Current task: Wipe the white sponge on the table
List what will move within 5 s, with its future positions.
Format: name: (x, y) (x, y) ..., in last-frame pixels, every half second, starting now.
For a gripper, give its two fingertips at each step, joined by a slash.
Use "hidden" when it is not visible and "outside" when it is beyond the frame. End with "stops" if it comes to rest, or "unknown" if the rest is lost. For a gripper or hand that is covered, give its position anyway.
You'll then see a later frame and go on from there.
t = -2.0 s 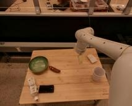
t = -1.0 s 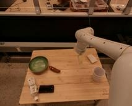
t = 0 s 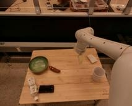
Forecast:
robot's right gripper: (79, 62)/(74, 52) (79, 62)/(74, 52) (79, 62)/(74, 51) (84, 60)/(82, 50) (87, 58)/(86, 47) (88, 60)/(88, 49) (89, 61)/(90, 52) (89, 61)/(91, 52) (91, 62)/(92, 53) (91, 63)/(93, 54) (91, 62)/(93, 56)

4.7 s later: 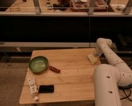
white sponge: (92, 59) (91, 58) (88, 59) (85, 60) (82, 60) (83, 61) (86, 61) (88, 60) (84, 58) (81, 59) (83, 61)
robot's right gripper: (91, 63)/(93, 55) (91, 62)/(92, 56) (88, 60)/(89, 55) (83, 60)/(82, 54) (82, 63)/(80, 56) (86, 66)/(83, 59) (90, 67)/(88, 60) (90, 63)/(89, 57) (85, 61)/(84, 54) (81, 61)/(79, 55) (85, 65)/(82, 59)

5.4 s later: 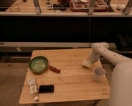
white sponge: (87, 64) (90, 62) (86, 57) (79, 58) (82, 59) (88, 62) (87, 58) (80, 56) (77, 57) (85, 62) (89, 62)
robot's right gripper: (90, 67)/(87, 61) (92, 65)/(90, 58) (87, 60)/(86, 54) (81, 61)/(79, 54) (83, 62)/(81, 55) (91, 66)/(89, 59) (89, 61)/(88, 54) (81, 59)/(80, 52) (79, 61)/(77, 54) (88, 66)/(85, 59) (91, 65)/(89, 58)

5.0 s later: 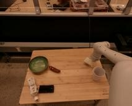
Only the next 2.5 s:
white sponge: (89, 62) (88, 58) (82, 57) (77, 60) (81, 62) (88, 62)
robot's right gripper: (91, 65)/(89, 58) (90, 61)/(89, 54) (83, 60)/(82, 53) (78, 63)/(76, 56) (83, 66)/(80, 60) (92, 65)/(89, 58)

